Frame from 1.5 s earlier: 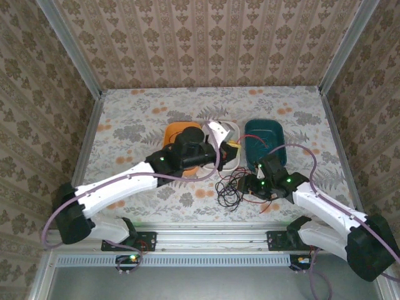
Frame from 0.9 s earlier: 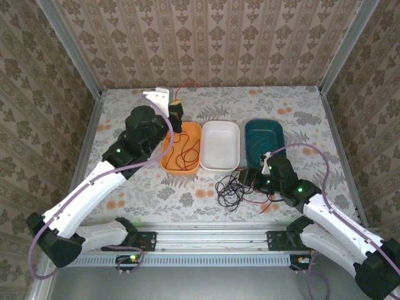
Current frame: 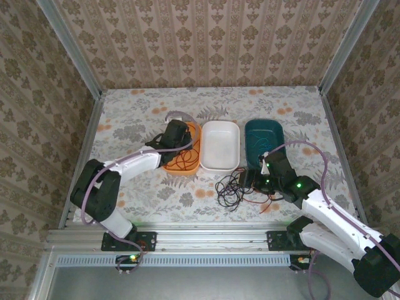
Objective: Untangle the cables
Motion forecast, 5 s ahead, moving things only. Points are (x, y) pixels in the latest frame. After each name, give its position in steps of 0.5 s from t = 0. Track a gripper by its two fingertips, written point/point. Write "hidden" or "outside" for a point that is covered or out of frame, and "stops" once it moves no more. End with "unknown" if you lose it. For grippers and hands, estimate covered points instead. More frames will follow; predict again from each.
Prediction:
red cable: (253, 189) (253, 189) (253, 189) (263, 179) (268, 163) (228, 145) (197, 136) (187, 143) (184, 149) stops
black cable: (235, 189) (236, 189) (236, 189) (239, 190) (243, 191) stops
robot's left gripper: (185, 137)/(186, 137) (180, 130)/(196, 127) (196, 144)/(213, 145) (194, 144)/(211, 145) (201, 143)/(217, 146) (182, 144)/(199, 143) (135, 163)/(151, 153) (132, 166)/(147, 156) (137, 161)/(153, 152) (152, 153)/(169, 147) (191, 157)/(206, 162)
robot's right gripper: (239, 179)/(250, 183) (249, 182)/(260, 187) (264, 194)/(275, 202) (273, 192)/(273, 193) (291, 151)/(292, 151) (256, 124)/(256, 125) (210, 113)/(210, 113) (196, 130)/(196, 130) (190, 142)/(191, 142) (195, 137)/(209, 136) (231, 158)/(244, 160)

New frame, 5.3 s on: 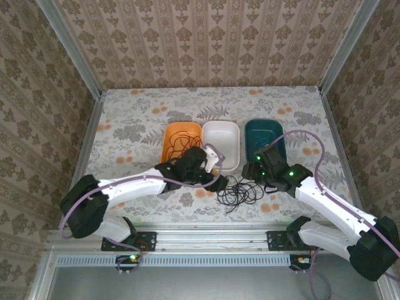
black cable: (234, 191) (234, 191) (235, 191) (231, 179) (225, 164) (216, 157) (196, 141) (195, 131) (195, 120) (200, 123) (207, 134)
robot's left gripper: (216, 173)/(227, 181) (228, 179)/(236, 187) (232, 184)/(232, 184) (234, 158)/(234, 158) (224, 146)/(225, 146) (207, 136)/(207, 136) (171, 114)/(171, 114) (151, 102)/(151, 102) (172, 87)/(173, 88) (203, 69)/(204, 69) (223, 108)/(223, 108)
robot's right gripper: (246, 172)/(258, 176) (251, 169)/(263, 175) (247, 178)/(260, 183) (241, 190)/(254, 194) (246, 189)/(258, 195) (256, 189)/(267, 198) (261, 188)/(269, 199) (267, 190)/(275, 202) (265, 174)/(274, 183) (266, 171)/(276, 180) (267, 169)/(278, 178)

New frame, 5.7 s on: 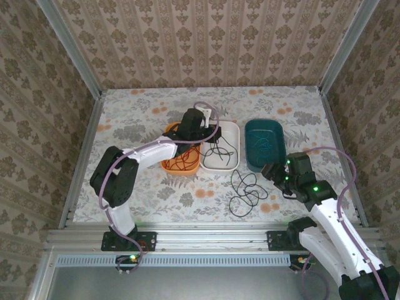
black cable: (247, 193) (247, 193) (249, 179) (251, 161) (253, 143) (236, 144) (219, 146) stops
robot's left gripper: (219, 130)/(220, 130) (220, 125)/(234, 128) (223, 159)/(234, 167) (225, 161)/(236, 170) (217, 155)/(227, 163) (186, 149)/(200, 151) (169, 151)/(184, 152) (162, 151)/(178, 151) (110, 155)/(135, 147) (102, 162)/(123, 156) (112, 143)/(134, 140)
robot's right gripper: (265, 171)/(276, 179) (265, 175)/(276, 183) (253, 190)/(262, 195) (257, 185)/(257, 186) (275, 140)/(275, 140) (245, 125)/(245, 125) (225, 145)/(226, 145) (224, 135)/(236, 136) (268, 139)/(292, 144) (273, 147)/(296, 149) (270, 138)/(292, 139)

